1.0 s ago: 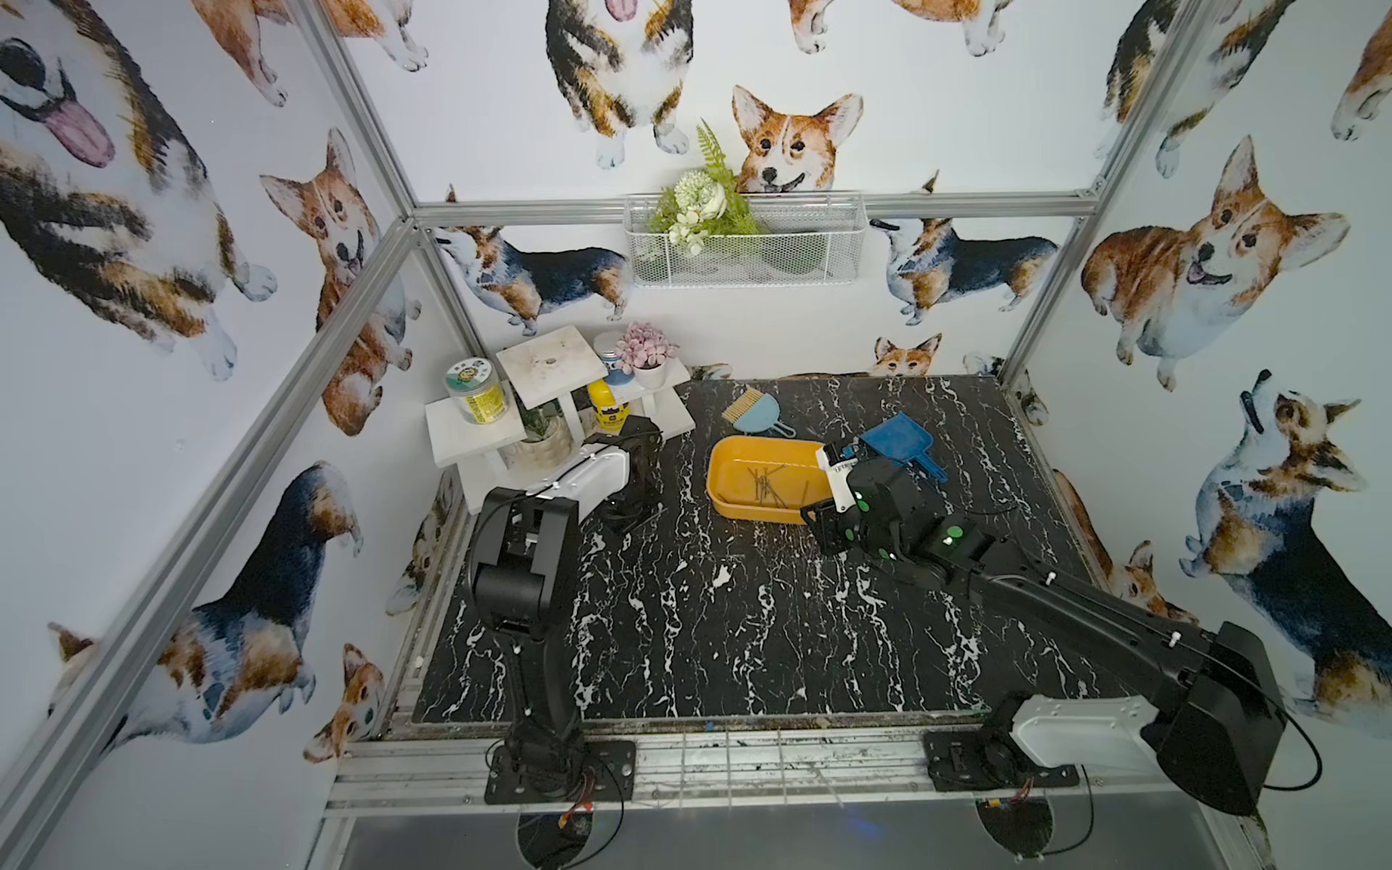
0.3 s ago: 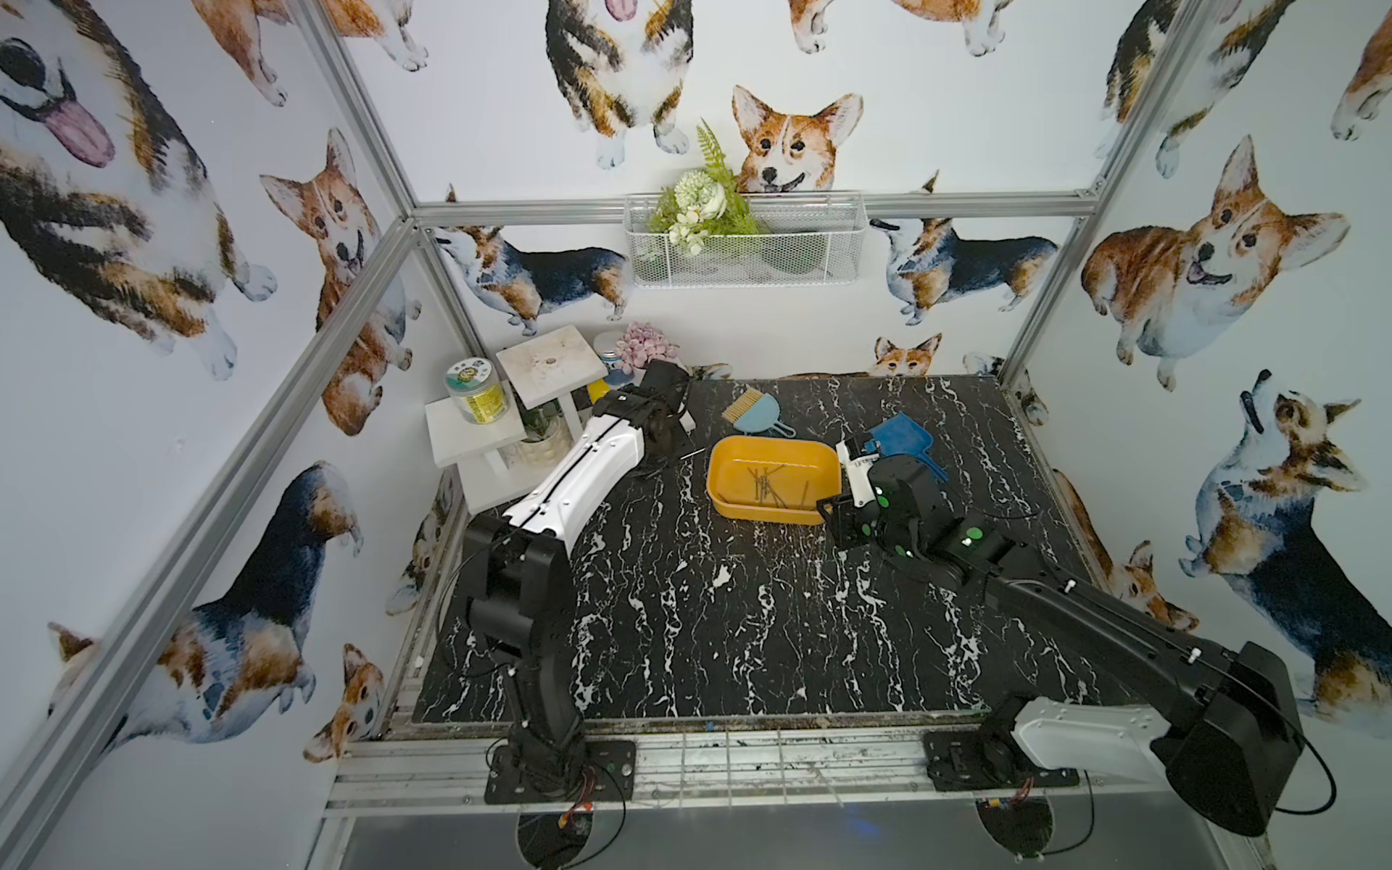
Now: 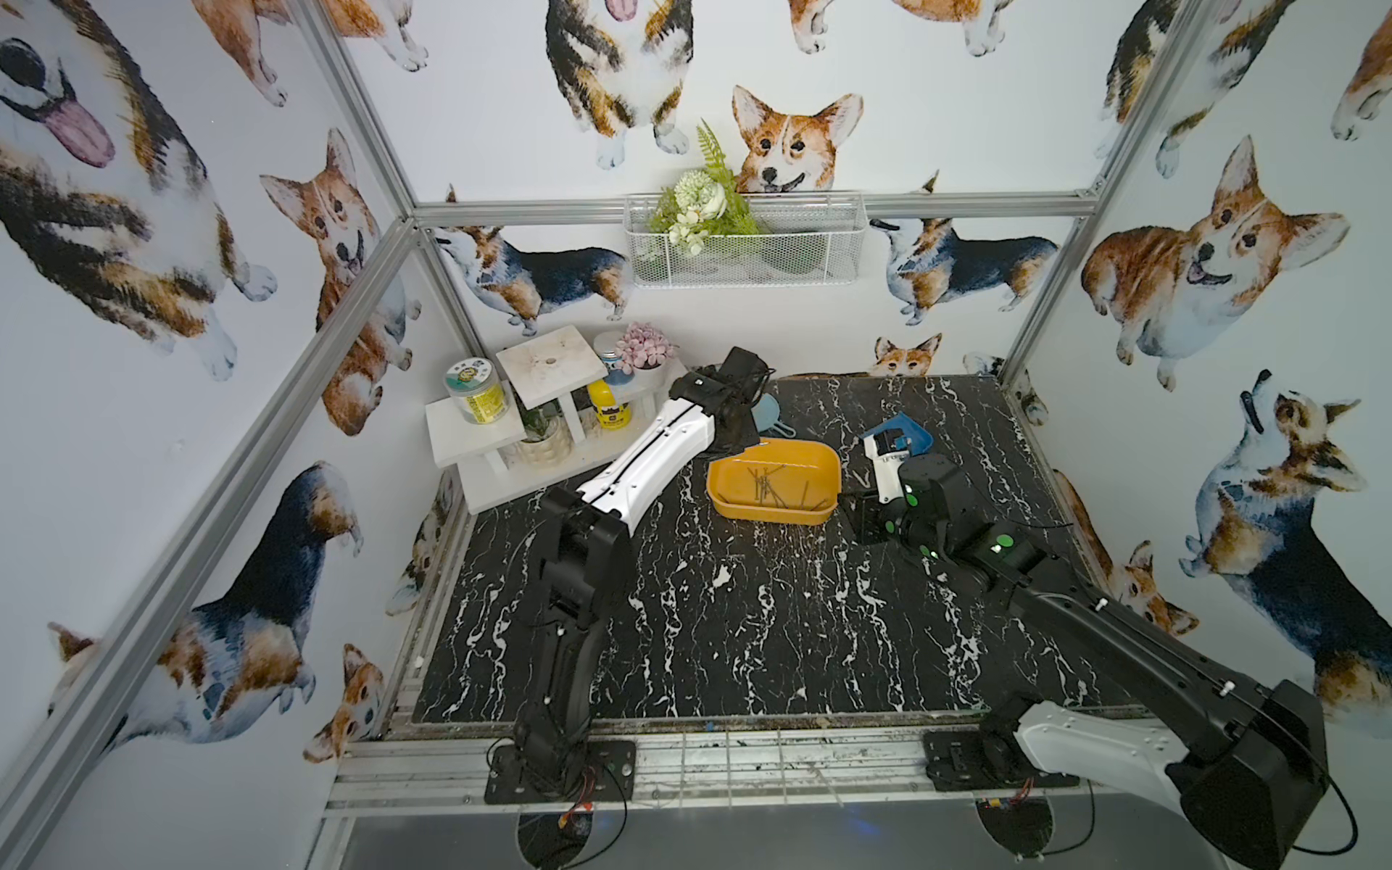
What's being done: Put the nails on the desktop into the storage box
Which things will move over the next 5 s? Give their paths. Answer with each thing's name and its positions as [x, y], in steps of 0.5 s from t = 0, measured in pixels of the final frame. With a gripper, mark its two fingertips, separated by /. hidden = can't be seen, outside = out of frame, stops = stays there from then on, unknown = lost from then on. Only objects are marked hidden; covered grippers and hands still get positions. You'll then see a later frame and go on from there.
left gripper: [744, 455]/[726, 450] [759, 463]/[739, 459] [753, 455]/[735, 450] [701, 460]/[694, 471] [628, 505]/[624, 522] [597, 544]/[602, 557] [545, 552]/[563, 554] [545, 554]/[564, 554] [557, 550]/[577, 550] [565, 541]/[583, 541] [569, 534]/[586, 534]
right gripper: [850, 524]/[844, 505] [861, 526]/[855, 507] [861, 520]/[855, 500] [839, 501]/[833, 481] [828, 470]/[823, 451] [855, 492]/[856, 476] [912, 520]/[918, 507] [921, 540]/[931, 528] [930, 544]/[942, 535] stops

